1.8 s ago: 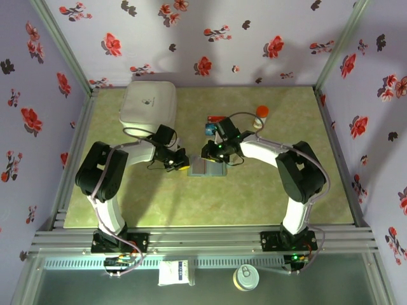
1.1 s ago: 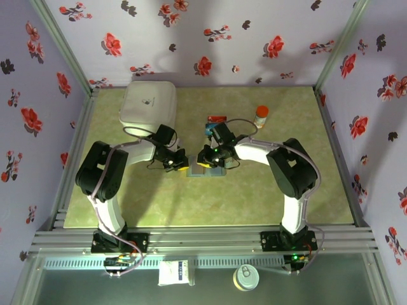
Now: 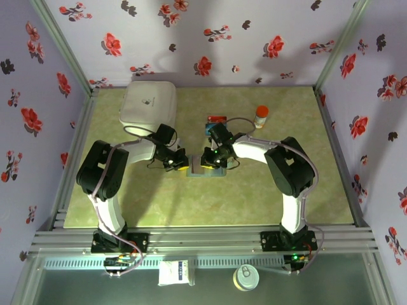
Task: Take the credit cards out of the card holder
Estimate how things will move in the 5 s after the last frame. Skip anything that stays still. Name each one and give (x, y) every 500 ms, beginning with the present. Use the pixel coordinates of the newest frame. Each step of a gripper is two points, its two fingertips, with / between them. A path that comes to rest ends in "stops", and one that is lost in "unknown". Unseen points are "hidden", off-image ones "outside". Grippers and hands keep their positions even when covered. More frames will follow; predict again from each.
robot's left gripper: (188, 166)/(188, 166) (187, 166)/(187, 166) (191, 162)/(194, 160) (193, 163)/(197, 161) (196, 163)/(197, 162) (200, 160)/(201, 159) (211, 159)/(213, 158) (212, 161)/(217, 158) (211, 160)/(217, 157) (213, 155)/(219, 152) (206, 157)/(211, 155)
robot's right gripper: (203, 165)/(206, 166) (204, 165)/(207, 166) (205, 165)/(207, 166) (205, 165)/(207, 166) (206, 164)/(208, 165) (211, 156)/(213, 157) (219, 157)/(221, 158) (222, 156)/(226, 158) (221, 157)/(226, 159) stops

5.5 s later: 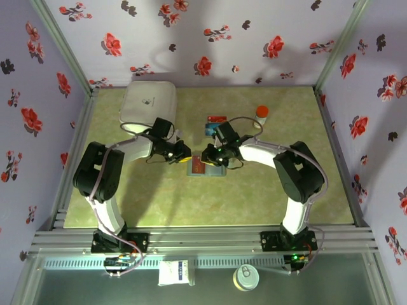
robot's left gripper: (190, 158)/(192, 157) (192, 161)/(192, 161) (192, 162)/(192, 161) stops

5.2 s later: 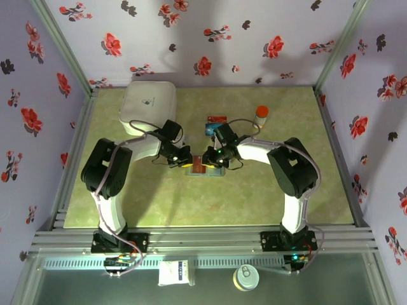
red credit card: (199, 165) (199, 164) (199, 164) (202, 163) (207, 163) (210, 163) (209, 164) (211, 159) (214, 152) (219, 143) (222, 129)
robot's right gripper: (204, 163)/(207, 165) (202, 162)/(205, 163) (203, 162)/(205, 163) (206, 161)/(207, 161) (214, 161)/(215, 162) (215, 161)/(216, 161) (213, 161)/(214, 162) (212, 162)/(212, 162) (214, 155)/(214, 155) (220, 141)/(220, 141) (224, 127)/(224, 126)

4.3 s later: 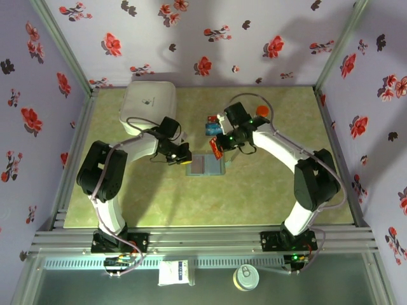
red credit card: (216, 148) (222, 136) (220, 119) stops
robot's left gripper: (191, 161)/(191, 161) (187, 167)/(187, 167) (184, 164)/(184, 164) (182, 166)/(183, 165) (182, 166)/(183, 165) (184, 163)/(184, 163) (187, 162)/(187, 162) stops
robot's right gripper: (218, 147)/(219, 147) (223, 136)/(223, 136) (222, 115)/(222, 115) (219, 115)/(219, 114) (221, 116)/(222, 113) (222, 113)/(224, 110) (219, 130)/(221, 129) (207, 147)/(211, 147) (201, 157)/(206, 158) (198, 161)/(203, 163) (198, 165)/(202, 167)

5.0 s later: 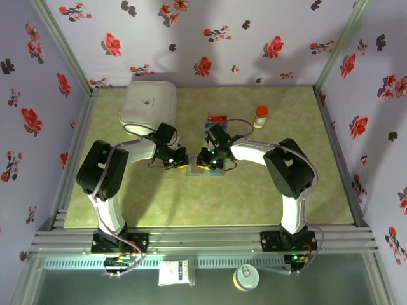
robot's left gripper: (188, 165)/(188, 165) (188, 165)/(188, 165) (187, 165)/(188, 165) (186, 165)/(186, 165) (194, 159)/(196, 158) (195, 162)/(198, 160) (198, 161)/(201, 160) (196, 162)/(201, 160) (198, 161)/(201, 160) (201, 160)/(204, 159) (212, 160)/(216, 159)
robot's right gripper: (198, 165)/(202, 167) (198, 166)/(202, 167) (201, 166)/(205, 167) (205, 166)/(207, 167) (207, 166)/(208, 166) (207, 166)/(208, 166) (207, 166)/(208, 167) (207, 166)/(208, 167) (207, 166)/(208, 167) (210, 159)/(213, 161) (226, 156)/(230, 158)

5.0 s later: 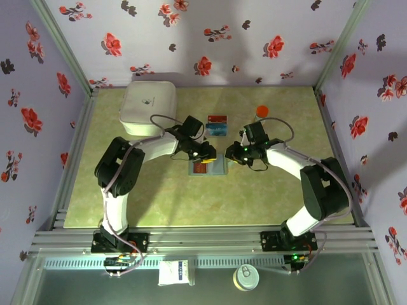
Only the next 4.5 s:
robot's left gripper: (212, 160)/(216, 159) (215, 164)/(221, 161) (215, 161)/(222, 158) (199, 160)/(204, 157) (192, 164)/(197, 161) (188, 161)/(193, 158) (187, 162)/(192, 160) (187, 165)/(191, 163) (190, 159)/(191, 159) (191, 161)/(191, 161)
robot's right gripper: (226, 156)/(230, 158) (229, 158)/(234, 161) (228, 158)/(234, 160) (217, 156)/(223, 157) (221, 159)/(229, 160) (217, 161)/(223, 162) (216, 159)/(222, 160) (210, 155)/(215, 156) (198, 158)/(203, 159) (197, 159)/(201, 161)

